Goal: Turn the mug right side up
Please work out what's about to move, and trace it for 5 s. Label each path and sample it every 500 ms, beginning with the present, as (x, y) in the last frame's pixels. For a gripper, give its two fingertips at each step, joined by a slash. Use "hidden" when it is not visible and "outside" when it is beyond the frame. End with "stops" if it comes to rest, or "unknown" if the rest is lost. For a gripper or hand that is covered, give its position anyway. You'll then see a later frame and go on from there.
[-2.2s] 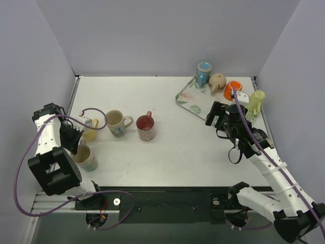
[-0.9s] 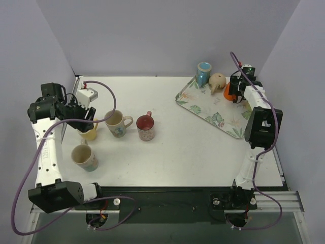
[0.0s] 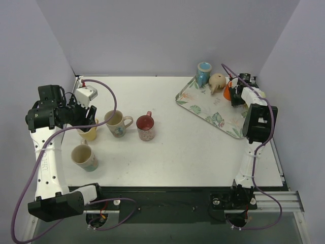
orange mug: (232, 90) (232, 90) (231, 88) (216, 88) (183, 95) (161, 96) (154, 94) (148, 99) (147, 101) (144, 102) (142, 104)
robot's left gripper: (85, 117)/(96, 124) (86, 117)/(96, 124) (90, 116)/(102, 125) (130, 108)/(138, 125) (141, 103)/(147, 122) (142, 90)/(150, 108) (139, 87)/(148, 105) (136, 95)/(146, 111) (132, 95)/(142, 105) (133, 100)/(139, 106) (131, 103)/(132, 104)
robot's right gripper: (234, 104)/(236, 104) (234, 97)/(238, 96) (235, 96)/(236, 97) (226, 93)/(227, 93) (179, 105)/(179, 105) (165, 104)/(165, 104) (157, 103)/(158, 104) (152, 107)/(153, 108) (152, 109)/(153, 109) (148, 109)/(149, 109) (147, 109)/(148, 110)

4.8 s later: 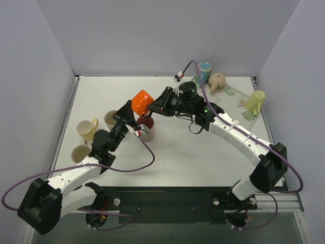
orange mug: (143, 103) (142, 108) (122, 139) (113, 159) stops
light green mug: (255, 102) (255, 102) (255, 102) (255, 102) hidden (255, 102) (255, 102) (251, 98) (233, 78) (180, 104) (158, 112)
robot's left gripper: (132, 102)/(132, 102) (134, 102)/(134, 102) (112, 134)/(112, 134) (104, 156)/(105, 156) (103, 155)/(103, 155) (102, 141)/(108, 147) (102, 131)/(109, 138) (103, 129)/(110, 136) (121, 111)/(130, 127) (139, 104)/(146, 122) (140, 105)/(147, 124)
robot's right gripper: (147, 108)/(148, 109) (145, 111)/(157, 114) (194, 103)/(214, 104) (225, 108)/(244, 114) (246, 111)/(264, 116) (249, 103)/(263, 106) (251, 107)/(261, 109) (254, 107)/(255, 108) (233, 87)/(234, 87) (176, 114)/(177, 115) (159, 126)/(160, 127)

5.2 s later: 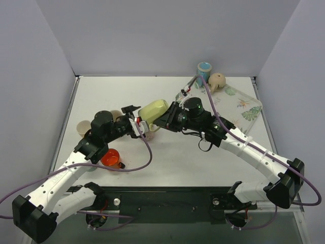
light green mug: (153, 112) (151, 112) (150, 112) (147, 112) (148, 114) (155, 117) (158, 117) (158, 116) (155, 117) (151, 121) (145, 142)
robot's left gripper: (141, 107)/(148, 124) (136, 106)/(144, 116) (132, 104)/(143, 115) (134, 106)/(134, 106) (135, 108)/(135, 108) (143, 116)/(146, 121) (143, 112)/(153, 127) (143, 113)/(154, 125) (143, 113)/(149, 118) (142, 111)/(144, 112) (139, 138)/(140, 140)
robot's right gripper: (154, 123)/(155, 124) (151, 122)/(152, 123) (150, 122)/(151, 123) (147, 124)/(148, 125) (148, 127)/(149, 128) (157, 127)/(158, 128) (155, 121)/(156, 121) (154, 116)/(154, 117) (148, 118)/(149, 118) (162, 112)/(170, 116) (192, 114)/(205, 117)

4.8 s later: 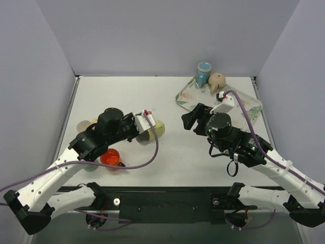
light green mug: (151, 132) (133, 161) (136, 160) stops
round tan mug: (217, 82) (217, 82) (217, 82) hidden hidden hidden hidden hidden (201, 95) (168, 112) (156, 116)
robot's left gripper: (143, 124)/(144, 126) (128, 155)/(128, 157) (130, 153)/(130, 155) (130, 143)/(134, 153) (124, 131)/(130, 140) (123, 123)/(129, 133) (123, 123)/(129, 133) (127, 118)/(134, 129) (151, 112)/(158, 128) (136, 109)/(150, 122) (137, 110)/(150, 120)
robot's right gripper: (184, 116)/(196, 119) (206, 109)/(221, 113) (214, 99)/(228, 103) (209, 88)/(219, 91) (212, 82)/(218, 85) (213, 83)/(216, 85) (214, 86)/(214, 87) (216, 93)/(217, 94) (192, 100)/(193, 101) (167, 121)/(168, 122) (155, 125)/(156, 126)

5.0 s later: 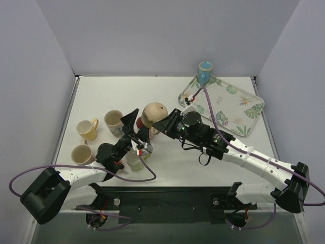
round tan mug: (155, 116) (150, 113) (148, 126) (162, 121) (155, 114) (148, 109) (143, 111) (137, 119) (133, 120) (131, 109) (121, 106)
robot's left gripper: (138, 110)/(150, 120) (136, 112)/(136, 112) (142, 116)/(142, 116) (133, 112)/(146, 122) (136, 113)/(148, 123) (132, 113)/(145, 123) (128, 108)/(143, 116) (125, 109)/(139, 116) (128, 114)/(131, 116) (122, 100)/(126, 101) (96, 82)/(100, 85)
robot's right gripper: (154, 126)/(155, 126) (144, 126)/(145, 126) (145, 129)/(146, 130) (159, 123)/(160, 124) (149, 119)/(149, 120) (143, 115)/(144, 116) (138, 115)/(139, 116) (134, 119)/(134, 120) (136, 117)/(136, 119) (154, 110)/(163, 115) (176, 115)/(190, 117)

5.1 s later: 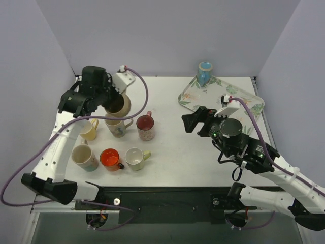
round tan mug: (118, 105) (167, 153) (166, 148) (168, 138) (168, 133) stops
blue mug: (205, 73) (205, 73) (205, 73) (205, 73) (205, 73) (205, 73) hidden (205, 73) hidden hidden (206, 90)
robot's left gripper: (112, 95)/(115, 98) (165, 144)/(166, 148) (165, 133)/(166, 136) (165, 125)/(166, 128) (163, 118)/(167, 131) (148, 98)/(155, 111) (128, 99)/(138, 111) (128, 98)/(138, 109) (126, 95)/(136, 107) (129, 96)/(138, 108) (161, 106)/(164, 123)
robot's right gripper: (184, 115)/(200, 117) (225, 117)/(243, 126) (222, 119)/(239, 128) (218, 119)/(235, 127) (220, 119)/(237, 127) (210, 91)/(226, 97) (198, 78)/(211, 80) (201, 74)/(210, 75) (205, 76)/(208, 77) (208, 81)/(209, 81) (211, 89)/(212, 90)

